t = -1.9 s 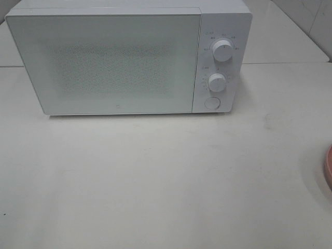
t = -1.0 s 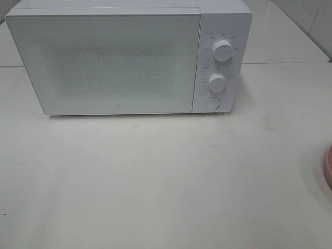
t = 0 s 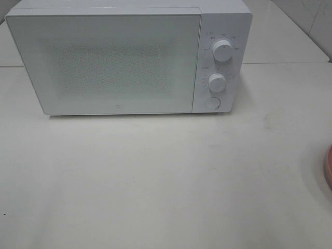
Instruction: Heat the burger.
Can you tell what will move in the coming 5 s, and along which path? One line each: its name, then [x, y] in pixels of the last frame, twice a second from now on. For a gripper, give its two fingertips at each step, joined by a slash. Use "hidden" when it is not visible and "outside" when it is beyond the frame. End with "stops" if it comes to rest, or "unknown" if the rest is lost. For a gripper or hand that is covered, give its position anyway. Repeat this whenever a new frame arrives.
black robot gripper: outside outside outside outside [282, 76]/[286, 72] [254, 92]/[259, 89] [242, 108]/[246, 106] [241, 107]/[245, 106] [240, 108]/[243, 108] [236, 116]/[238, 117] [232, 124]/[233, 126]

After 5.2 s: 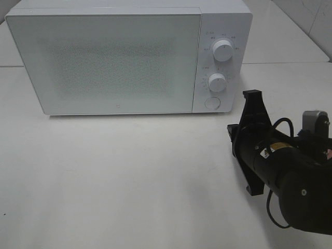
white microwave door: [110, 63] [110, 63] [110, 63] [110, 63] [110, 63] [110, 63] [103, 78] [82, 101] [57, 117] [52, 119] [52, 119]
black robot gripper: [230, 127]/[231, 130] [221, 108]/[222, 112] [217, 104]/[218, 106] [213, 101]/[213, 104] [211, 101]/[212, 104] [210, 101]/[211, 104] [209, 101]/[210, 103] [209, 100]/[210, 103] [210, 102]/[211, 105] [212, 111]/[213, 113] [214, 125]/[216, 127]

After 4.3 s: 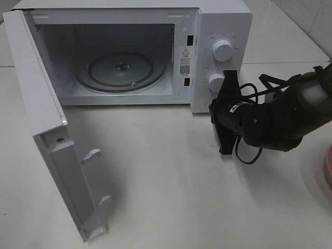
black robot gripper: [211, 105]/[212, 107] [213, 120]/[214, 122] [215, 134]/[217, 136] [225, 157]/[228, 158] [241, 181]/[257, 177] [268, 188]/[297, 180] [304, 173]/[331, 164] [321, 166]/[331, 158] [320, 171]/[331, 162] [314, 184]/[331, 173] [316, 189]/[331, 177]

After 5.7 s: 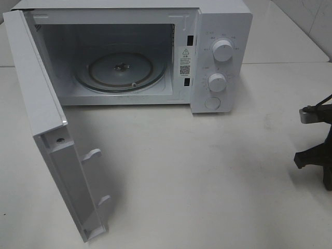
pink plate: hidden hidden hidden hidden hidden hidden [321, 153] [294, 143] [263, 137] [224, 135] [190, 134]
burger: hidden hidden hidden hidden hidden hidden hidden [298, 114] [266, 109] [220, 104] [181, 103]
black robot gripper: [329, 190]/[331, 183] [331, 185]/[331, 180] [331, 178]/[331, 174] [331, 176]/[331, 171] [331, 174]/[331, 169] [331, 170]/[331, 164] [320, 158]/[322, 150] [296, 144]/[298, 134] [273, 134]/[275, 124] [239, 129]/[240, 119] [209, 127]/[209, 116]

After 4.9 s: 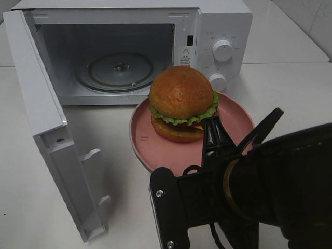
pink plate: [192, 135] [182, 128] [181, 115] [182, 126] [170, 123] [160, 118] [148, 107] [134, 98] [126, 89] [120, 82] [116, 74]
burger: [183, 104] [171, 98] [167, 88] [168, 99] [157, 96] [148, 91] [138, 82] [125, 74] [117, 65] [111, 60] [108, 53]
black robot gripper: [211, 129]/[211, 118] [205, 118]/[204, 107] [206, 103]/[205, 92] [211, 106]/[212, 95] [204, 102]/[204, 92] [196, 96]/[196, 86] [183, 84]/[183, 74] [165, 73]/[165, 63] [152, 63]/[151, 53] [142, 57]/[141, 47] [136, 51]/[136, 41]

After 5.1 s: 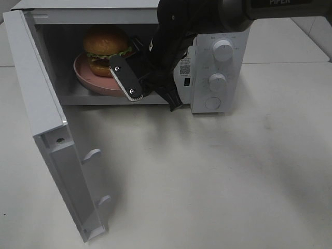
black robot gripper: [135, 50]/[135, 40] [135, 49]/[134, 39] [133, 55]/[133, 40] [135, 65]/[137, 38] [144, 73]/[147, 44] [157, 80]/[160, 46] [175, 88]/[179, 49] [197, 133]/[227, 44] [232, 139]/[270, 78] outside outside

